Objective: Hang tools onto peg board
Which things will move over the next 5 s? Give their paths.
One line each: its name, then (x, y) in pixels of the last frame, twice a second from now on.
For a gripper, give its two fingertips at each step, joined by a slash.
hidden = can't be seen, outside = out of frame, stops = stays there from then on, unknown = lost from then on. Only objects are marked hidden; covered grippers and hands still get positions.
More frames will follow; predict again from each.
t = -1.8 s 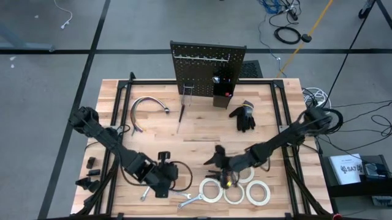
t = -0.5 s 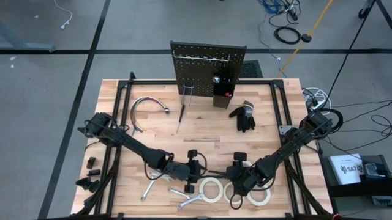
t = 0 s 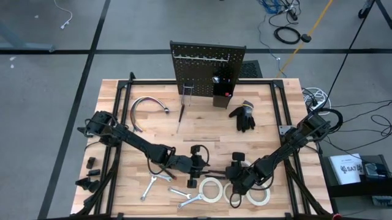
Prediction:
black screwdriver with red cap: (214, 172) (214, 171) (214, 167) (212, 165) (210, 164) (209, 164) (208, 163) (208, 163) (210, 155) (211, 148) (209, 139)
robot's left gripper: (210, 166)/(209, 173) (211, 164)/(210, 170) (212, 164)/(211, 170) (209, 161)/(208, 166) (205, 160)/(204, 165) (203, 159)/(203, 165) (205, 161)/(204, 164) (205, 163)/(205, 163) (206, 159)/(206, 159) (211, 148)/(211, 148) (213, 141)/(213, 142)
robot's right gripper: (227, 175)/(228, 169) (227, 171)/(227, 170) (221, 167)/(222, 166) (219, 166)/(220, 164) (217, 164)/(217, 163) (215, 165)/(215, 164) (215, 164)/(215, 162) (215, 164)/(215, 162) (220, 162)/(221, 154) (233, 150)/(233, 142) (230, 149)/(231, 140)

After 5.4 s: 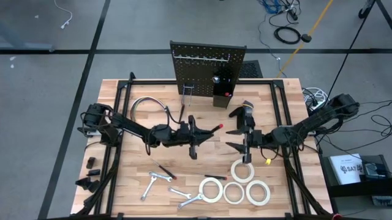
black screwdriver with red cap: (210, 133) (211, 131) (219, 129) (221, 132) (219, 134) (216, 135) (215, 136) (215, 136) (215, 125) (217, 108) (218, 93)
robot's left gripper: (213, 134)/(214, 134) (215, 132)/(215, 132) (222, 131)/(222, 132) (223, 132)/(223, 134) (222, 130)/(222, 137) (225, 134)/(224, 141) (220, 134)/(220, 141) (220, 136)/(220, 137) (221, 130)/(221, 131) (225, 89)/(226, 90) (225, 80)/(225, 81)
robot's right gripper: (225, 142)/(226, 133) (223, 129)/(223, 120) (221, 134)/(220, 125) (220, 130)/(220, 128) (217, 131)/(217, 129) (213, 132)/(213, 131) (213, 133)/(212, 131) (213, 134)/(212, 131) (227, 131)/(228, 120) (237, 127)/(240, 117) (237, 124)/(240, 115)

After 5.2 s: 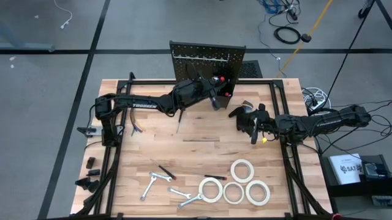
black screwdriver with red cap: (219, 87) (219, 91) (220, 94) stops
black screwdriver with red cap: (211, 176) (211, 176) (211, 176) (211, 176) (211, 176) (211, 176) (211, 176) (211, 175) (211, 166) (215, 153) (213, 152)
robot's left gripper: (225, 81)/(226, 82) (224, 83)/(225, 85) (222, 88)/(224, 93) (207, 121)/(206, 127) (194, 154)/(192, 160) (196, 163)/(195, 169) (197, 165)/(196, 171) (198, 162)/(197, 168) (204, 158)/(204, 164) (213, 157)/(212, 163) (215, 150)/(214, 155)
robot's right gripper: (237, 124)/(240, 115) (237, 124)/(239, 116) (236, 127)/(238, 119) (236, 147)/(234, 137) (227, 171)/(225, 160) (222, 183)/(220, 172) (221, 183)/(220, 174) (223, 179)/(223, 174) (222, 164)/(222, 162) (227, 153)/(227, 151) (223, 154)/(223, 152)

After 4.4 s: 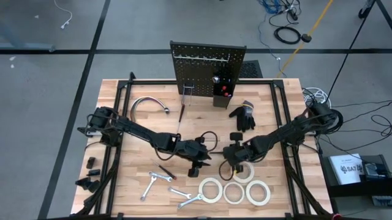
black screwdriver with red cap: (215, 153) (213, 152) (211, 151) (209, 151) (208, 150) (207, 149) (205, 143) (210, 135) (212, 136) (213, 139) (213, 144)
robot's left gripper: (211, 159)/(210, 165) (215, 151)/(214, 157) (212, 149)/(212, 154) (211, 146)/(211, 152) (209, 147)/(209, 152) (209, 149)/(209, 150) (207, 144)/(207, 145) (218, 136)/(218, 137) (219, 138)/(219, 138) (219, 140)/(219, 140) (219, 144)/(218, 148)
robot's right gripper: (228, 153)/(228, 152) (224, 154)/(224, 152) (221, 153)/(221, 151) (218, 151)/(218, 149) (217, 150)/(217, 149) (218, 151)/(218, 148) (232, 149)/(232, 139) (239, 144)/(238, 134) (231, 141)/(230, 131) (218, 141)/(218, 131) (213, 140)/(213, 138)

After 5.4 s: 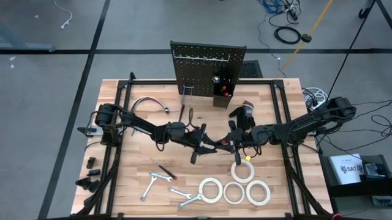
black screwdriver with red cap: (214, 148) (214, 149) (214, 150) (214, 151) (214, 127) (215, 104) (215, 89) (219, 88) stops
robot's left gripper: (218, 146)/(217, 152) (219, 148)/(218, 153) (218, 150)/(218, 151) (218, 150)/(217, 151) (220, 110)/(221, 111) (220, 88)/(220, 89) (220, 85)/(221, 86) (224, 85)/(224, 86) (222, 87)/(223, 88) (219, 86)/(222, 92) (215, 88)/(218, 95)
robot's right gripper: (214, 146)/(214, 144) (215, 147)/(215, 145) (215, 146)/(214, 145) (220, 145)/(219, 135) (238, 132)/(239, 122) stops

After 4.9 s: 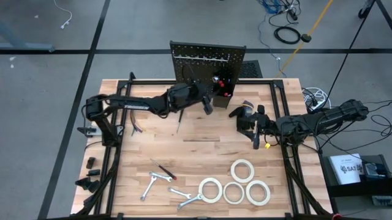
black screwdriver with red cap: (164, 169) (164, 169) (164, 169) (164, 169) (164, 169) (164, 169) (164, 169) (164, 168) (172, 161) (197, 155) (209, 151)
robot's left gripper: (216, 85)/(219, 91) (203, 111)/(204, 118) (186, 139)/(187, 146) (174, 154)/(175, 161) (174, 158)/(174, 165) (166, 166)/(165, 172) (164, 165)/(162, 170) (164, 165)/(162, 170) (168, 164)/(168, 164) (204, 155)/(204, 155) (211, 150)/(211, 150)
robot's right gripper: (237, 130)/(239, 120) (236, 129)/(238, 119) (221, 144)/(221, 133) (205, 153)/(205, 142) (202, 158)/(202, 148) (203, 170)/(202, 159) (204, 171)/(203, 160) (208, 172)/(207, 162) (219, 165)/(219, 154) (233, 155)/(231, 144) (240, 153)/(238, 141)

